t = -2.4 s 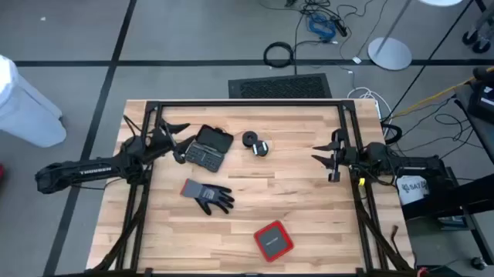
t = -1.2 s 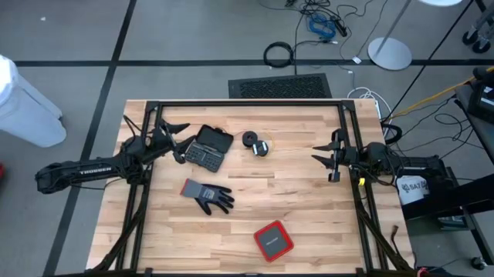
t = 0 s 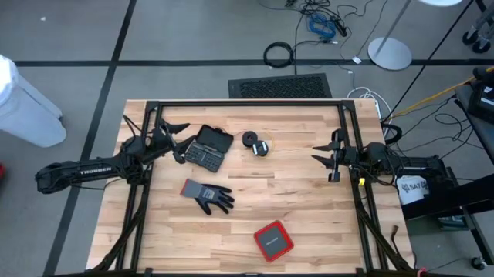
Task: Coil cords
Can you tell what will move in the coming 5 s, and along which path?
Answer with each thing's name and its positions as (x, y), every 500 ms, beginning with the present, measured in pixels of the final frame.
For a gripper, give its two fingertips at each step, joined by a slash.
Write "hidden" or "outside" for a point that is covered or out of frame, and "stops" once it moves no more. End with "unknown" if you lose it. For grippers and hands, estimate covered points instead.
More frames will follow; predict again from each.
robot's left gripper: (192, 125)/(197, 137) (192, 125)/(197, 137) (192, 125)/(197, 137) (192, 125)/(197, 137) (192, 125)/(197, 137) (191, 125)/(197, 137) (191, 125)/(197, 136) (195, 131)/(198, 143) (184, 115)/(186, 131) (189, 99)/(194, 115) (207, 140)/(210, 152)

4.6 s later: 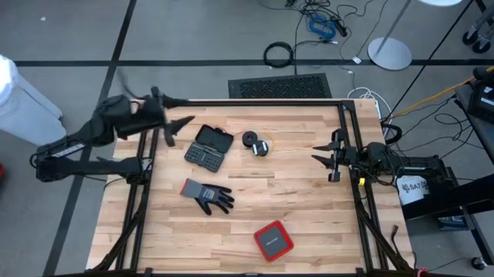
robot's left gripper: (193, 104)/(198, 118) (216, 144)/(218, 157) (189, 108)/(192, 128) (190, 122)/(195, 137) (220, 152)/(222, 165) (200, 121)/(201, 138) (218, 121)/(220, 139) (211, 138)/(213, 153) (224, 149)/(224, 163) (244, 149)/(246, 162) (243, 138)/(244, 150)
robot's right gripper: (312, 155)/(313, 148) (312, 155)/(313, 148) (312, 155)/(313, 148) (312, 155)/(313, 148) (312, 155)/(313, 148) (312, 155)/(313, 148) (318, 150)/(318, 144) (339, 139)/(338, 132) (313, 136)/(315, 129) (284, 134)/(286, 128) (274, 135)/(276, 130)

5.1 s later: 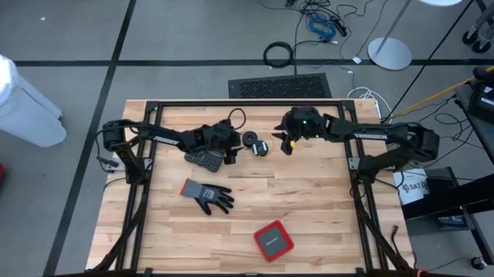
red wire spool: (250, 139) (250, 139) (249, 139) (248, 139) (247, 138) (239, 139) (241, 141) (243, 144) (246, 147) stops
robot's left gripper: (243, 135)/(244, 148) (248, 140)/(246, 150) (253, 139)/(252, 145) (249, 140)/(249, 142) (246, 138)/(246, 140) (236, 139)/(236, 141) (240, 138)/(240, 140) (242, 143)/(242, 145) (245, 146)/(245, 148) (249, 147)/(249, 149) (253, 140)/(253, 147)
robot's right gripper: (272, 134)/(273, 129) (263, 132)/(264, 128) (263, 133)/(264, 129) (263, 136)/(264, 132) (262, 145)/(262, 140) (257, 151)/(257, 145) (254, 155)/(254, 149) (253, 152)/(253, 146) (253, 148)/(253, 143) (253, 148)/(253, 148) (253, 149)/(253, 149)

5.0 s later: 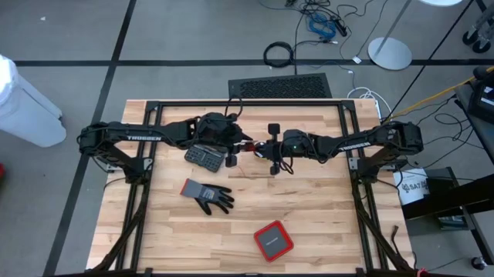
red wire spool: (248, 148) (248, 148) (249, 148) (249, 148) (249, 148) (249, 145) (247, 132) (246, 132) (248, 145) (251, 154) (254, 149)
robot's left gripper: (253, 140)/(253, 147) (253, 140)/(253, 146) (256, 140)/(256, 144) (256, 141)/(256, 146) (255, 142)/(255, 143) (255, 140)/(255, 141) (251, 125)/(251, 125) (247, 126)/(247, 126) (253, 143)/(253, 143) (253, 161)/(253, 161) (255, 154)/(255, 154)
robot's right gripper: (253, 149)/(253, 149) (254, 150)/(254, 150) (254, 151)/(254, 151) (254, 151)/(254, 151) (254, 152)/(254, 152) (254, 151)/(254, 151) (267, 144)/(268, 140) (275, 148)/(277, 143) stops

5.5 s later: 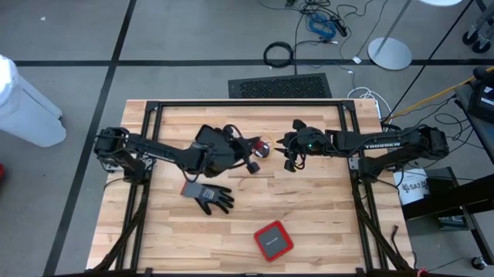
red wire spool: (257, 145) (259, 135) (259, 139) (258, 138) (257, 139) (256, 139) (255, 140) (255, 141) (255, 142) (262, 133) (255, 134)
robot's left gripper: (260, 137)/(260, 137) (260, 131)/(260, 131) (261, 133)/(261, 133) (260, 132)/(260, 132) (261, 134)/(261, 134) (260, 135)/(260, 135) (259, 136)/(259, 136) (258, 137)/(258, 137) (258, 136)/(258, 136) (262, 124)/(262, 124) (257, 128)/(257, 128)
robot's right gripper: (275, 148)/(276, 143) (275, 148)/(276, 143) (274, 147)/(275, 142) (278, 147)/(280, 142) (275, 145)/(276, 141) (273, 145)/(273, 145) (272, 148)/(273, 145) (273, 149)/(273, 146) (271, 147)/(271, 147) (260, 159)/(260, 159) (282, 134)/(282, 134)

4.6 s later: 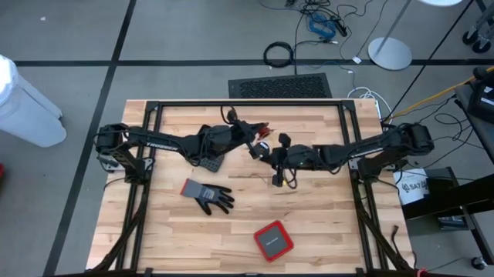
red wire spool: (263, 132) (253, 133) (251, 129) (255, 130) (251, 138) (253, 142) (256, 144) (258, 147) (259, 148) (255, 143) (248, 135)
robot's left gripper: (264, 125)/(264, 125) (254, 127)/(254, 127) (253, 121)/(253, 121) (256, 127)/(256, 127) (254, 133)/(254, 133) (256, 135)/(256, 135) (259, 139)/(259, 139) (261, 141)/(261, 141) (261, 142)/(261, 142) (256, 138)/(256, 138) (254, 122)/(254, 122)
robot's right gripper: (261, 157)/(261, 157) (279, 137)/(279, 137) (264, 160)/(264, 160) (286, 138)/(286, 138) (287, 155)/(289, 149) (274, 159)/(276, 150) (265, 159)/(267, 151) (260, 156)/(262, 149) (260, 154)/(261, 148) (263, 146)/(263, 146) (252, 156)/(252, 156)

